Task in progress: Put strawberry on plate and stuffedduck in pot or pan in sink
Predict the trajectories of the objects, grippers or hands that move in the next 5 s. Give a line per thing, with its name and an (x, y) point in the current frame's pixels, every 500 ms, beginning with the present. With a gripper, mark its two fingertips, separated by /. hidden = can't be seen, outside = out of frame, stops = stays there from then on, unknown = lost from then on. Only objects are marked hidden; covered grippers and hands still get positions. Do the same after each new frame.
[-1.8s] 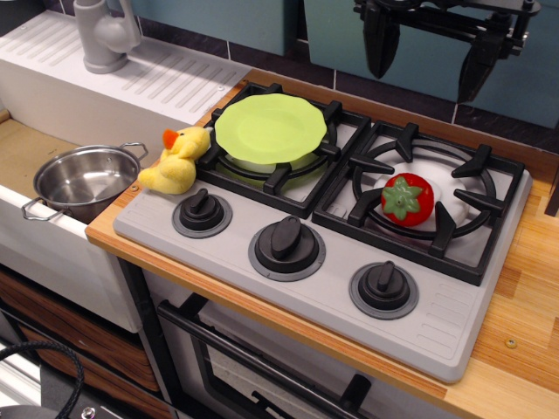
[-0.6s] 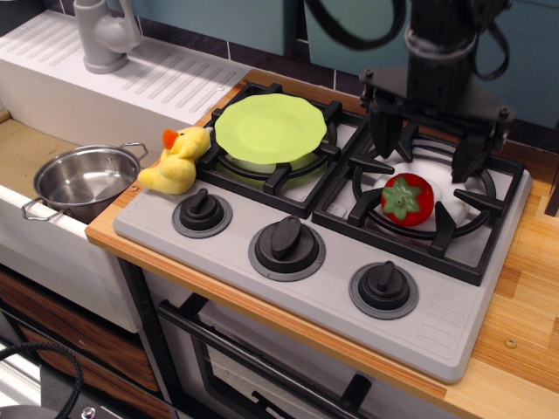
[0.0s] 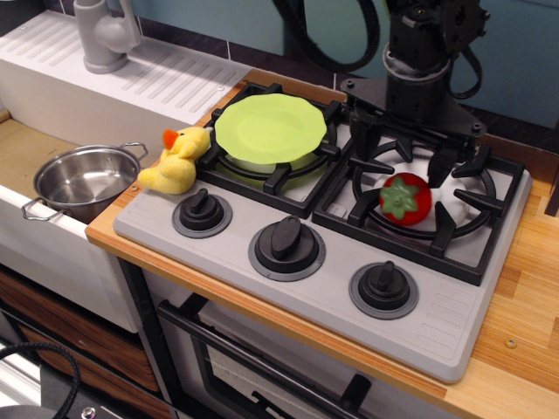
red toy strawberry: (405, 199) (397, 198) (391, 198) (410, 189) (422, 164) (358, 107) (304, 86) (276, 99) (255, 97) (261, 109) (267, 121)
black robot gripper: (363, 161)/(435, 187) (361, 186)/(427, 208) (359, 201)/(423, 220) (374, 191)/(441, 219) (383, 169)/(453, 198) (329, 112)/(387, 136) (281, 89)/(332, 113) (254, 99)/(303, 126) (234, 94)/(280, 123) (236, 78)/(285, 107) (237, 63)/(289, 91)

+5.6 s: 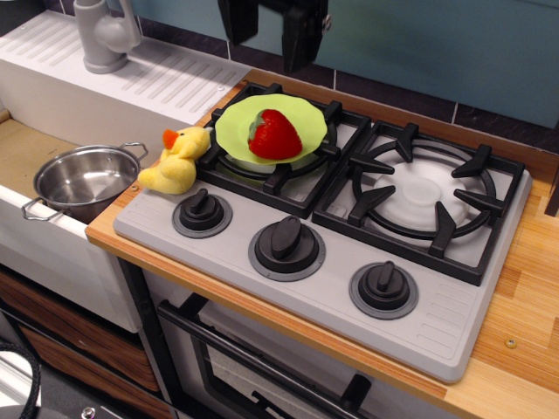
yellow stuffed duck: (176, 162) (176, 162) (176, 162) (176, 162) (176, 162) (176, 162) (174, 162) (177, 157) (177, 153) (172, 173) (158, 198)
black robot gripper: (239, 44)/(294, 72) (243, 48)/(298, 77) (227, 49)/(281, 80) (184, 54)/(235, 85) (147, 86)/(204, 114) (153, 120)/(208, 150) (141, 121)/(196, 148) (155, 127)/(208, 150) (162, 130)/(211, 148) (167, 150)/(197, 160) (158, 176)/(188, 186)

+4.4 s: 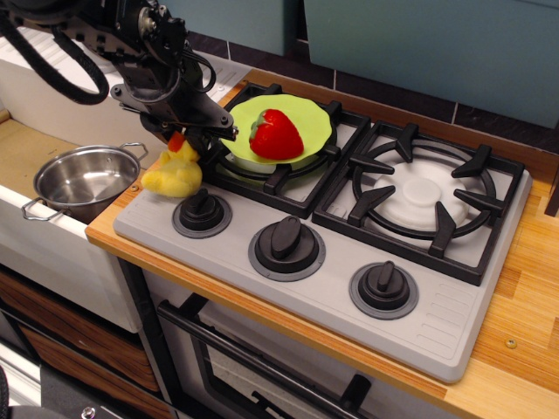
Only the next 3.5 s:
yellow stuffed duck: (175, 168) (161, 193) (145, 171) (119, 165) (93, 158) (78, 154) (74, 154) (80, 169)
black robot gripper: (169, 145)/(199, 155) (160, 171)/(190, 181) (148, 148)/(178, 159) (124, 141)/(149, 152) (100, 134)/(120, 146) (86, 131)/(101, 143) (82, 133)/(98, 145) (73, 124)/(98, 145)

